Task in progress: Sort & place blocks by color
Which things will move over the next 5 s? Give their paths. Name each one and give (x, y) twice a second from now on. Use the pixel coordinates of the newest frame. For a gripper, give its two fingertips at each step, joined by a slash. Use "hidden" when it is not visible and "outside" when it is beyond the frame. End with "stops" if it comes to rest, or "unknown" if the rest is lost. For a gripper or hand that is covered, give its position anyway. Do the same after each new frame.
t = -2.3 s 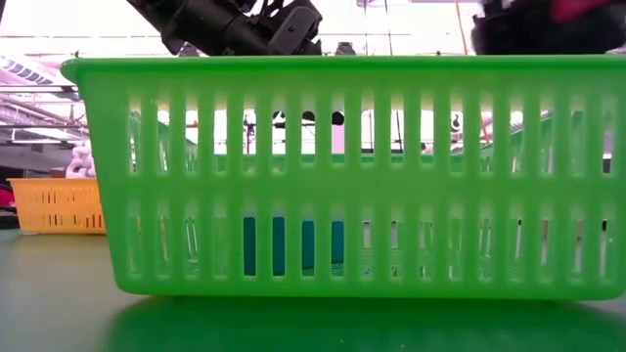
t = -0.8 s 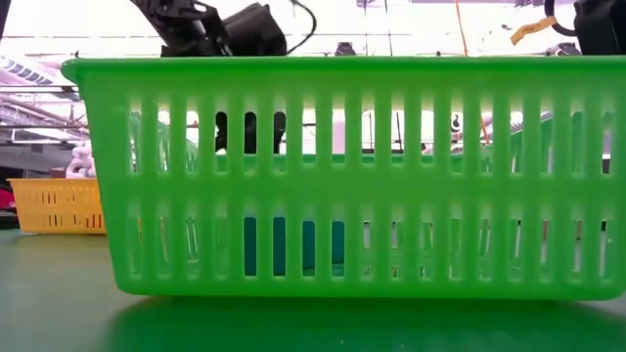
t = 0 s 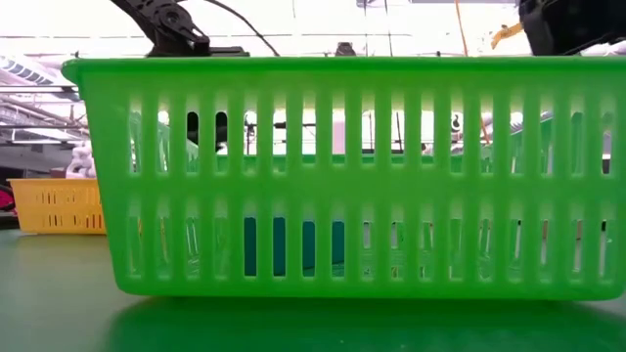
left gripper: (230, 205)/(205, 205) (205, 209)/(181, 209) (217, 211)/(194, 211) (224, 212)/(201, 212) (230, 213)/(207, 213) (234, 213)/(212, 213) (235, 213)/(212, 213) (235, 213)/(212, 213) (262, 211)/(240, 211) (266, 209)/(244, 209) (240, 209)/(217, 209)
right gripper: outside (509, 73)/(577, 68) (450, 103)/(499, 112) (440, 111)/(482, 125) (430, 119)/(465, 137) (430, 119)/(465, 137) (430, 119)/(465, 137) (430, 119)/(465, 137) (409, 137)/(445, 149) (356, 135)/(385, 156) (323, 161)/(352, 181)

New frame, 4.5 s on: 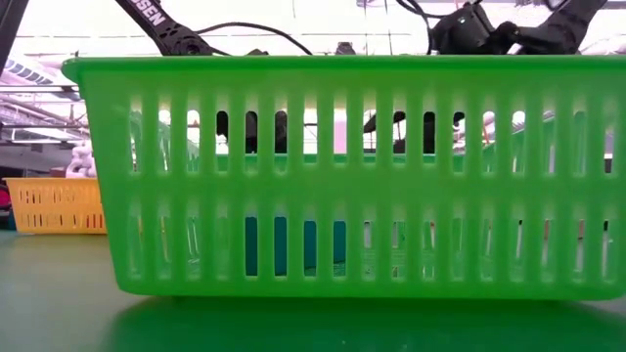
left gripper: (266, 209)/(244, 209) (240, 209)/(217, 209) stops
right gripper: (356, 135)/(385, 156) (323, 161)/(352, 181) (319, 186)/(346, 200) (318, 195)/(344, 206) (318, 200)/(344, 210) (318, 205)/(344, 213) (313, 211)/(339, 217) (308, 217)/(335, 221) (312, 206)/(337, 210) (316, 195)/(339, 198) (335, 97)/(366, 98)

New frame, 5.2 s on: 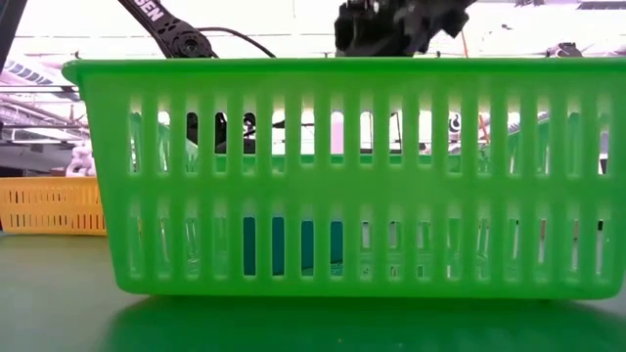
teal rounded block: hidden (362, 16) (347, 24) (354, 104) (414, 223) (427, 246) stops
left gripper: (237, 209)/(214, 209) (246, 209)/(224, 209) (258, 206)/(235, 206) (267, 202)/(244, 202) (276, 198)/(253, 198) (278, 195)/(255, 195) stops
right gripper: (347, 34)/(383, 34) (333, 5)/(393, 15) (304, 5)/(395, 15) (306, 74)/(401, 84) (324, 86)/(438, 91) (391, 106)/(491, 112) (444, 142)/(524, 146) (476, 179)/(539, 179) (487, 168)/(544, 168) (494, 165)/(546, 165) (498, 188)/(540, 188)

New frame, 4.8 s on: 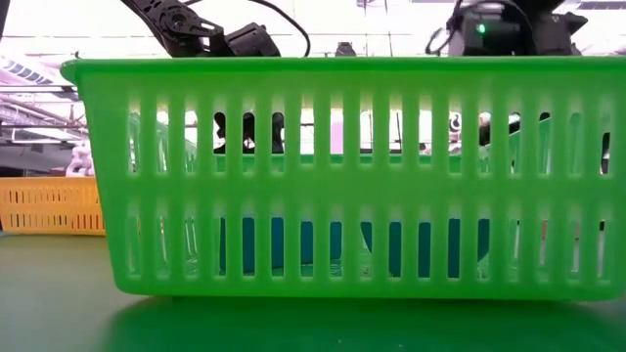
plain wooden block: hidden hidden hidden hidden (372, 119) (372, 118) (350, 109) (341, 104) (337, 101) (336, 101) (303, 62)
left gripper: (278, 193)/(255, 193) (280, 191)/(257, 191) (301, 170)/(283, 173) (321, 148)/(307, 153) (340, 115)/(324, 121) (356, 85)/(335, 96) (350, 92)/(331, 99) (339, 99)/(328, 101) (334, 101)/(327, 101) (333, 101)/(326, 101) (311, 60)/(287, 62)
right gripper: (494, 171)/(543, 171) (504, 213)/(536, 213) (485, 193)/(513, 194) (450, 164)/(472, 167) (372, 117)/(382, 125) (372, 116)/(382, 124) (350, 107)/(361, 116) (343, 99)/(353, 109) (340, 93)/(354, 106) (356, 114)/(376, 127) (396, 153)/(423, 163)

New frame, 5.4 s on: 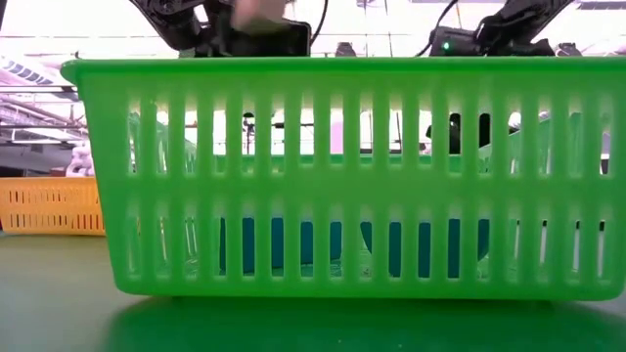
long wooden block: hidden hidden hidden hidden hidden hidden hidden hidden (407, 124) (385, 119) (353, 109)
left gripper: (282, 6)/(235, 10) outside outside outside outside (70, 98)/(35, 110) (135, 60)/(96, 66) (254, 56)/(218, 56) (318, 68)/(290, 75) (325, 70)/(301, 84) (321, 76)/(300, 89)
right gripper: (435, 186)/(468, 191) (449, 202)/(481, 204) (460, 215)/(494, 217) (463, 219)/(496, 221) (468, 221)/(496, 223) (471, 222)/(493, 224) (471, 221)/(490, 223) (463, 201)/(480, 205) (434, 150)/(446, 158) (396, 118)/(406, 126) (364, 106)/(374, 113)

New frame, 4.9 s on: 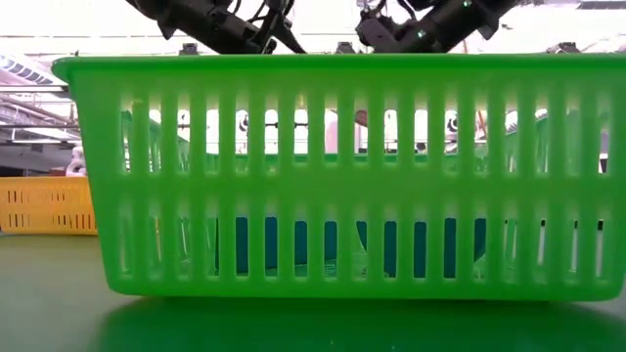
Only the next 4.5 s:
long wooden block: (355, 111) (345, 99) (345, 101) (345, 102) (337, 109) (317, 122) hidden hidden hidden hidden
left gripper: (322, 75)/(300, 88) (319, 81)/(298, 92) (316, 84)/(300, 92) (311, 88)/(301, 92) (304, 91)/(294, 94) (288, 98)/(276, 100) outside outside outside outside
right gripper: (366, 108)/(376, 114) (356, 99)/(367, 107) (356, 101)/(367, 108) (355, 100)/(369, 110) (367, 98)/(389, 111) (403, 100)/(432, 113) (427, 132)/(458, 142) (450, 165)/(484, 170) (437, 162)/(469, 171) (416, 152)/(445, 164)

